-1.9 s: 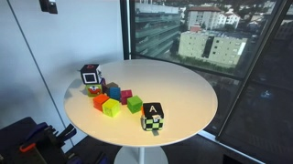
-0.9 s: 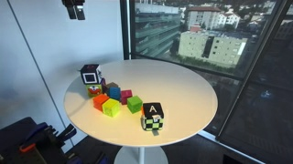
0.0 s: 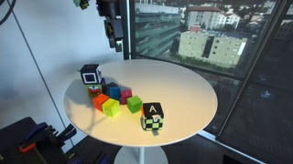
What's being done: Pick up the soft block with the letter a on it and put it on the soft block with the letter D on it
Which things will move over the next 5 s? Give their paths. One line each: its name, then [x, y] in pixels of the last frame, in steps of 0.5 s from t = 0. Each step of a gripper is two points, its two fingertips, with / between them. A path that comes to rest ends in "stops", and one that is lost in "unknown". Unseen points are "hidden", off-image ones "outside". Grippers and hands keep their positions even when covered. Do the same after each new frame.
gripper: [119, 52]/[113, 48] [136, 61]/[129, 56] [146, 63]/[139, 59] [146, 64]/[139, 59] [149, 75]/[142, 69] [154, 90]/[149, 82] [156, 106]/[153, 97] [160, 114]/[158, 103] stops

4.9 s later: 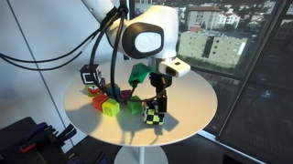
soft block with letter A: [153, 113] [154, 113] [152, 109] [152, 102] [146, 86] [131, 73] [119, 63] [109, 56] [100, 50] [95, 49] [94, 49]
gripper: [161, 116]/[159, 103] [161, 115]/[161, 107] [160, 113]/[160, 112] [160, 104]/[160, 103] [154, 87]/[154, 86] [139, 74]/[138, 73] [127, 63]/[127, 63] [116, 53]/[116, 53] [108, 46]/[108, 46] [104, 45]/[103, 45] [104, 45]/[103, 45]

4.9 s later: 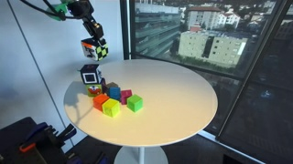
soft block with letter A: [95, 49] [94, 50] [92, 51] [91, 52] [90, 57] [88, 60] [85, 61] [87, 61] stops
gripper: [104, 45]/[103, 45] [103, 46]/[103, 45] [101, 45]/[101, 45] [100, 46]/[100, 46] [97, 50]/[96, 49] [94, 52]/[94, 52] [98, 52]/[91, 52] [101, 51]/[89, 50] [104, 50]/[92, 49] [104, 48]/[92, 46] [100, 47]/[89, 45]

